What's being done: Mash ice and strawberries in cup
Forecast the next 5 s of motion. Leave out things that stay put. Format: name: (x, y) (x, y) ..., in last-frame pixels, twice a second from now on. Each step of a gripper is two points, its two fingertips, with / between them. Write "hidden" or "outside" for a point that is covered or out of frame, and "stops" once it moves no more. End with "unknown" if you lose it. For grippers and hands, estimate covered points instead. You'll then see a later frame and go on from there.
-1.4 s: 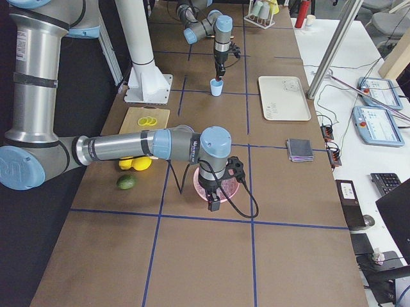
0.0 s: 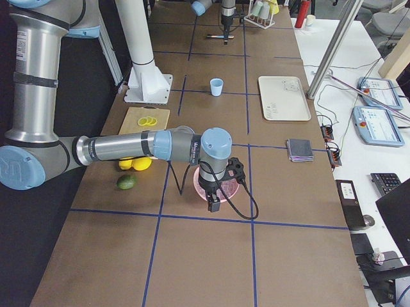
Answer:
metal muddler with black tip: (220, 36) (220, 36) (220, 36) (220, 36) (220, 36) (221, 36) (226, 36) (231, 35) (235, 35) (238, 35) (235, 40)
robot's left gripper: (225, 38)/(225, 46) (231, 14)/(228, 20) (228, 9)/(226, 14) (228, 20)/(228, 26) (227, 32)/(226, 38) (227, 35)/(226, 40) (227, 38)/(227, 39) (231, 36)/(231, 38) (244, 35)/(242, 36) (246, 34)/(243, 34) (240, 40)/(235, 40)

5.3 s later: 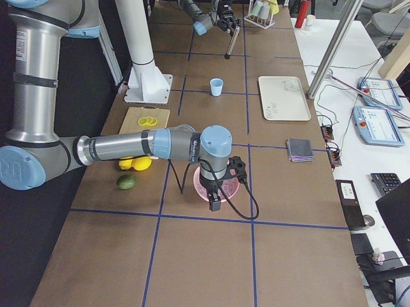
metal muddler with black tip: (233, 42) (227, 52) (222, 62) (218, 70) (216, 73) (218, 70) (222, 61) (227, 55) (233, 50) (238, 44) (235, 31)
robot's left gripper: (237, 37)/(233, 37) (226, 45)/(221, 46) (225, 57)/(221, 58) (220, 65)/(216, 65) (220, 68)/(216, 69) (221, 64)/(217, 65) (226, 53)/(222, 54) (231, 51)/(227, 52) (237, 52)/(234, 54) (246, 45)/(243, 47) (245, 29)/(243, 31)

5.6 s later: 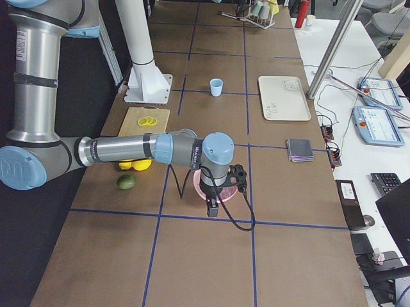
metal muddler with black tip: (232, 16) (230, 20) (229, 24) (227, 27) (225, 29) stops
robot's left gripper: (238, 19)/(237, 21) (234, 22)/(234, 24) (234, 27)/(234, 29) (233, 28)/(232, 31) (231, 30)/(231, 33) (231, 29)/(230, 34) (234, 21)/(232, 26) outside/(233, 2) outside stops

